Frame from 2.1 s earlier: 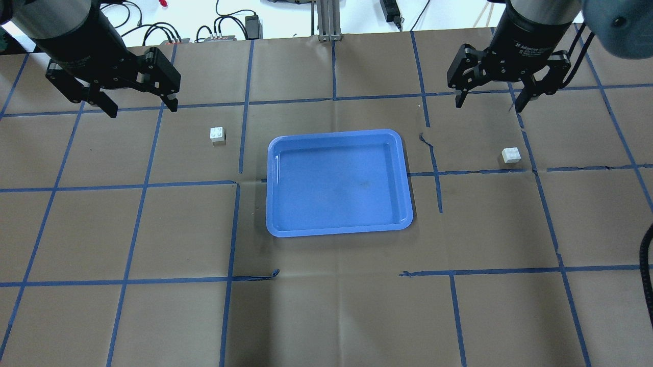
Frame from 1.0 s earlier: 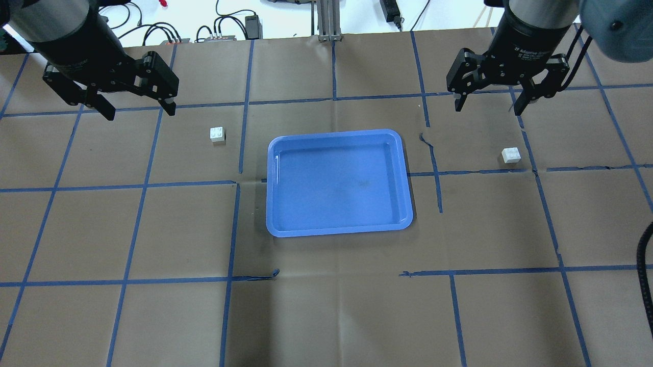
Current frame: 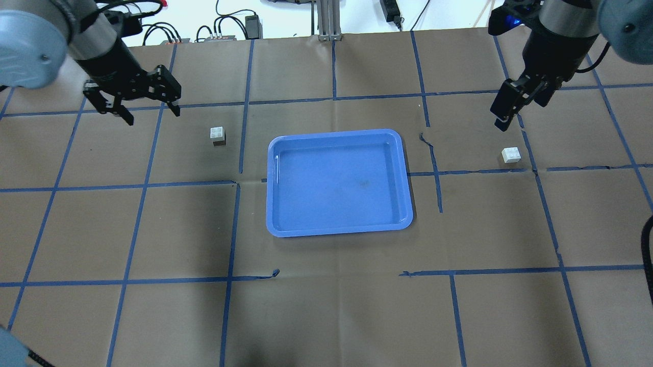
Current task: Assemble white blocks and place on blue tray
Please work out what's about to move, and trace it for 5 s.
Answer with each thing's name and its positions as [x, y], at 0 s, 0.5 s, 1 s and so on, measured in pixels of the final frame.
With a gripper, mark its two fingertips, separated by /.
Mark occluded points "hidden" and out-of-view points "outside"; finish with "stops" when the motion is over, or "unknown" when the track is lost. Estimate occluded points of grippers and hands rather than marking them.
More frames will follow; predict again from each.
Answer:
white block: [217, 135] [217, 135] [217, 135] [218, 134] [228, 131] [279, 137] [299, 159] [306, 169] [309, 169] [311, 169] hidden
white block: [511, 155] [511, 155] [511, 155] [511, 155] [511, 155] [511, 155] [511, 155] [511, 155] [511, 154] [509, 151] [506, 142]
robot's left gripper: [156, 118]/[193, 110] [188, 128]/[218, 121] [200, 129]/[229, 123] [210, 130]/[222, 128] [218, 123]/[230, 122] [276, 131]/[289, 133] [300, 156]/[313, 160] [305, 159]/[313, 169] [311, 155]/[315, 166] [320, 161]/[323, 172] [319, 167]/[324, 185]
robot's right gripper: [519, 129]/[547, 104] [557, 126]/[559, 94] [556, 126]/[544, 94] [532, 143]/[522, 112] [518, 160]/[510, 130] [512, 171]/[504, 141] [512, 169]/[504, 143] [511, 165]/[506, 145] [512, 162]/[508, 147] [512, 161]/[508, 149] [519, 146]/[516, 134]

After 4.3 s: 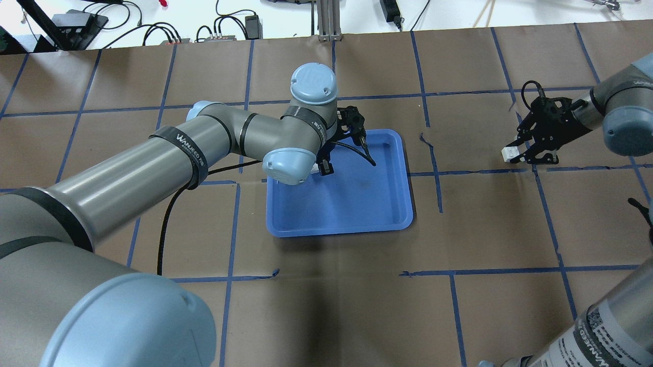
white block: [510, 154] [507, 145] [504, 136] [495, 130] [487, 134] [484, 134] [474, 137] [454, 139] [416, 141] [386, 144] [344, 158]
robot's left gripper: [318, 158]/[321, 169] [320, 169]/[323, 181] [318, 163]/[325, 188] [318, 168]/[325, 193] [316, 168]/[324, 199] [313, 156]/[323, 188] [282, 132]/[299, 167] [207, 104]/[232, 143] [159, 110]/[191, 143] [141, 116]/[192, 126] [132, 116]/[187, 118]
robot's right gripper: [512, 161]/[508, 149] [516, 154]/[512, 141] [518, 137]/[514, 124] [495, 140]/[491, 126] [488, 142]/[485, 128] [486, 141]/[483, 128] [480, 143]/[477, 129] [456, 149]/[453, 136] [403, 150]/[402, 136] [353, 157]/[353, 143] [339, 166]/[339, 153]

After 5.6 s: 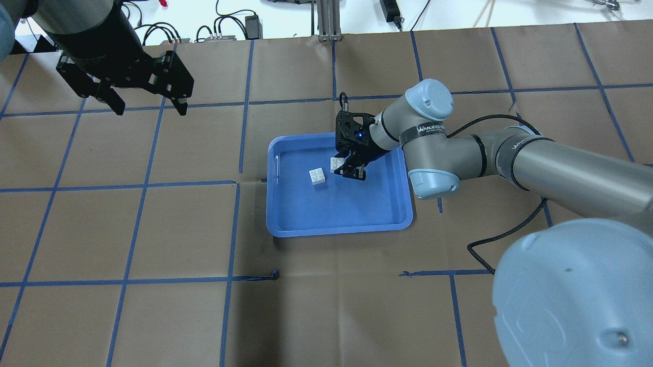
white block: [338, 165] [335, 169] [332, 172] [331, 174] [329, 177] stops
robot's left gripper: [124, 109]/[181, 109] [125, 111]/[182, 111] [124, 111]/[181, 112] [124, 117]/[181, 118] [124, 119]/[181, 120] [125, 120]/[182, 122] [128, 129]/[185, 131] stops
robot's right gripper: [336, 173]/[336, 160] [333, 178]/[333, 166] [331, 179]/[331, 167] [328, 182]/[328, 169] stops

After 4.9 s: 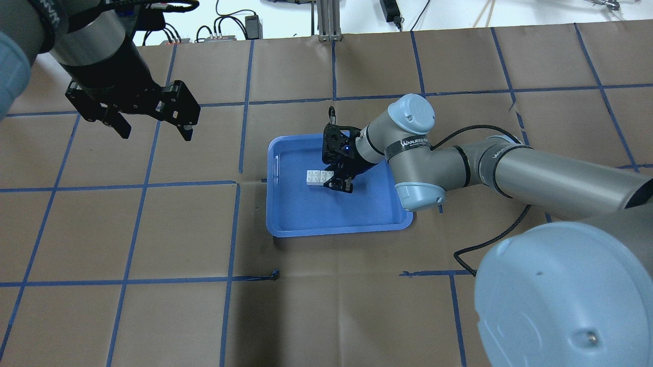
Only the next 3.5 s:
robot's right gripper: [326, 185]/[327, 173] [326, 186]/[327, 171] [328, 189]/[330, 158] [342, 167]/[347, 136] [380, 146]/[395, 117] [413, 125]/[443, 103] [456, 107]/[500, 95] [470, 101]/[527, 103]

